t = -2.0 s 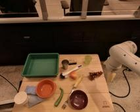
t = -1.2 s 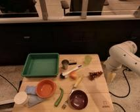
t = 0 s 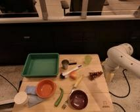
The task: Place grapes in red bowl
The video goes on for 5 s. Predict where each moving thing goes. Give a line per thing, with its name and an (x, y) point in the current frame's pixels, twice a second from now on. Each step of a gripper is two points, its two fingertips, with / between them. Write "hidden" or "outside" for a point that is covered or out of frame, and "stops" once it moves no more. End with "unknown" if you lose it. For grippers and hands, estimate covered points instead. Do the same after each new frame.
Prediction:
robot's right gripper: (108, 81)/(103, 66) (106, 80)/(102, 66) (104, 80)/(99, 66) (103, 80)/(98, 67) (101, 81)/(96, 68) (100, 82)/(95, 69) (99, 83)/(94, 70) (99, 84)/(94, 71) (98, 84)/(93, 72) stops

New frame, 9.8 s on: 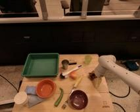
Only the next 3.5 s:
robot's right gripper: (97, 87)/(92, 75) (97, 87)/(92, 75) (97, 87)/(92, 75) (97, 87)/(92, 75) (97, 88)/(92, 76) (97, 88)/(93, 76) (97, 88)/(93, 76) (95, 84)/(94, 80)

